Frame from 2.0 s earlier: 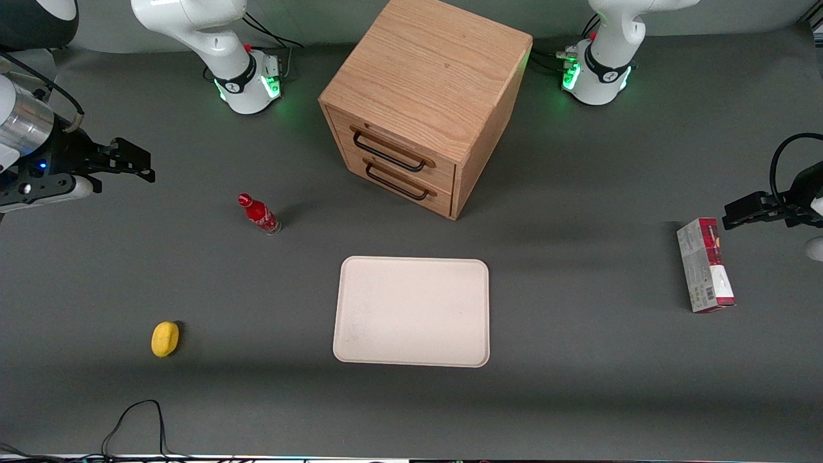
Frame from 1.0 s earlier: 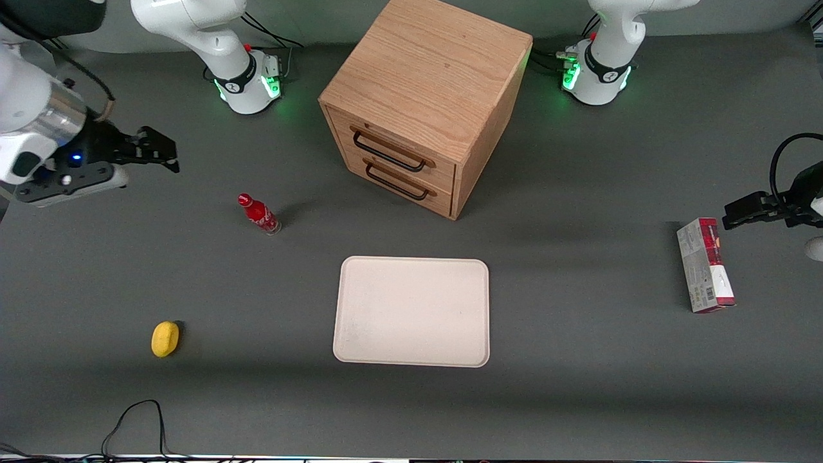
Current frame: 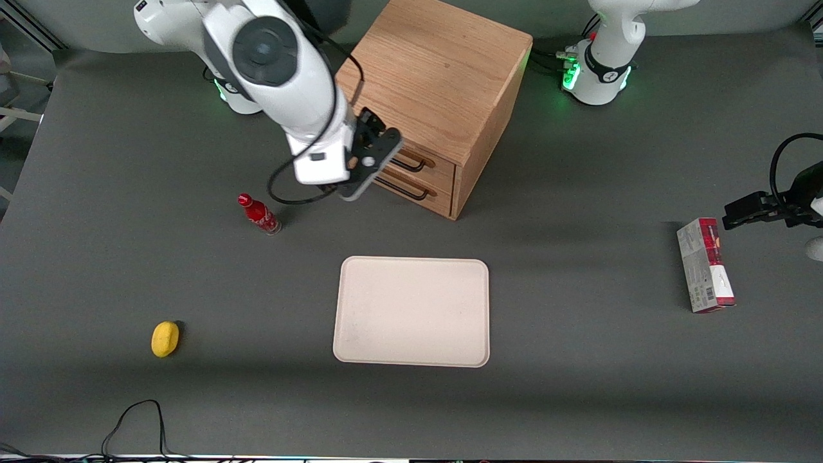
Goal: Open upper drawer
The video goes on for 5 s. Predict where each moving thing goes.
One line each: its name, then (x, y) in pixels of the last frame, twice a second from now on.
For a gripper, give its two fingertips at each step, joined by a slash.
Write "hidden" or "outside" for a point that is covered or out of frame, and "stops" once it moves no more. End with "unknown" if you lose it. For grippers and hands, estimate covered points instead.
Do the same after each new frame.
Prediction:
upper wooden drawer with black handle: (419, 105) (419, 105) (419, 105) (419, 105) (419, 105) (419, 105) (419, 107) (416, 113) (407, 125) (403, 132) (398, 139)
gripper: (345, 183)/(376, 147) (375, 195)/(388, 152) (375, 198)/(387, 157) (373, 195)/(385, 156) (379, 190)/(390, 151) (379, 190)/(390, 152) (379, 192)/(390, 155) (374, 200)/(386, 163) (357, 217)/(372, 180) (352, 222)/(367, 186) (346, 233)/(363, 196)

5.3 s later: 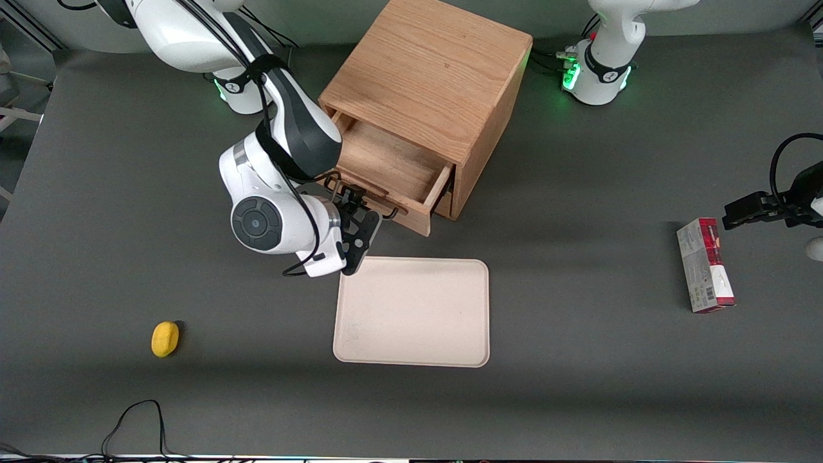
upper wooden drawer with black handle: (395, 144) (388, 155) (381, 167) (374, 178) (368, 187) (364, 192) (362, 196) stops
gripper: (345, 240)/(362, 204) (338, 252)/(356, 216) (325, 266)/(344, 230) (326, 280)/(345, 244) (318, 291)/(338, 255) (310, 295)/(330, 259) (303, 297)/(324, 261) (301, 298)/(322, 262) (296, 300)/(317, 263) (286, 295)/(307, 257) (203, 269)/(232, 230)

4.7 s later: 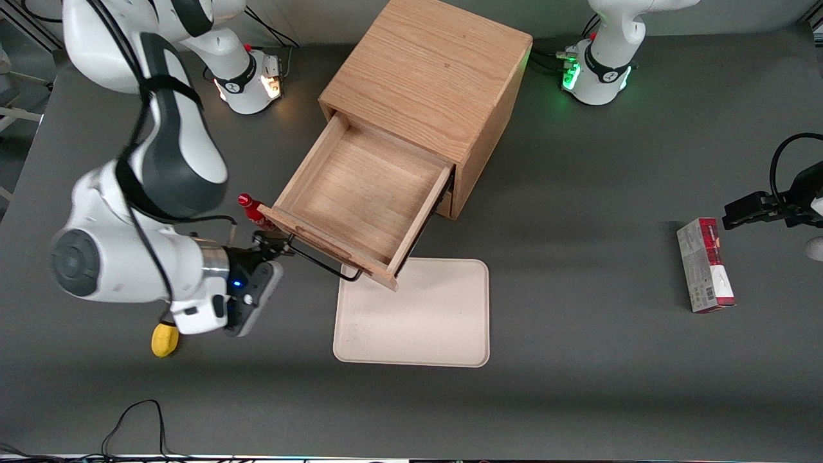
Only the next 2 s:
gripper: (266, 293)/(289, 254) (170, 243)/(205, 207) (113, 182)/(157, 170) (103, 184)/(149, 175) (105, 187)/(154, 178)

